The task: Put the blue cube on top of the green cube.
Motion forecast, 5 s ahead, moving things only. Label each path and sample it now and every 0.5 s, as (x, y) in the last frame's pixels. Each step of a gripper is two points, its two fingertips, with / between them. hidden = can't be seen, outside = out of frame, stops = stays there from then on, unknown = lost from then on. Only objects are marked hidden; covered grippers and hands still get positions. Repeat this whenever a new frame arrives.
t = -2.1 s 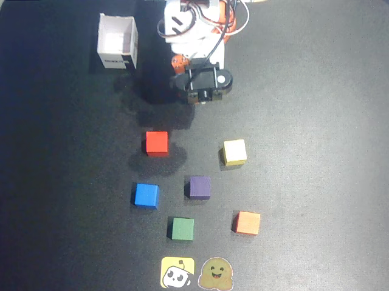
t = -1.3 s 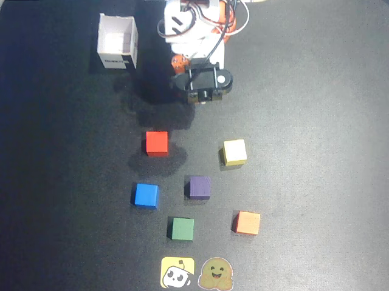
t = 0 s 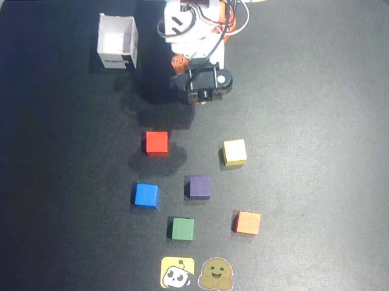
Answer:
gripper: (199, 100)/(199, 100) (199, 100)/(199, 100) (199, 101)/(191, 100) (202, 102)/(190, 101) (199, 128)/(185, 127) (184, 168)/(163, 163) (172, 188)/(152, 181) (168, 195)/(148, 188) (163, 190)/(143, 183) (164, 191)/(146, 184) (162, 191)/(150, 187)

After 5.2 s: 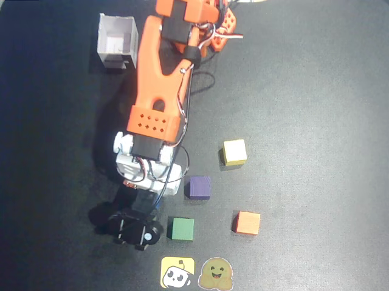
blue cube: (148, 198) (152, 206) (165, 215) (177, 222) (179, 225) (185, 227) (183, 228) (183, 229) stops
gripper: (162, 190)/(150, 186) (162, 199)/(150, 195) (179, 214)/(166, 210) (187, 218)/(174, 214) (191, 222)/(179, 218) (195, 224)/(183, 220) (194, 223)/(182, 219) (194, 226)/(180, 222) (194, 226)/(178, 222) (196, 226)/(179, 222) (196, 208)/(178, 205)

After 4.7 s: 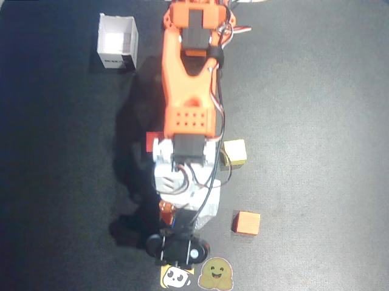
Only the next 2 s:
gripper: (195, 225)/(178, 221) (196, 192)/(189, 191) (198, 152)/(198, 152) (198, 133)/(198, 133) (199, 114)/(198, 114)

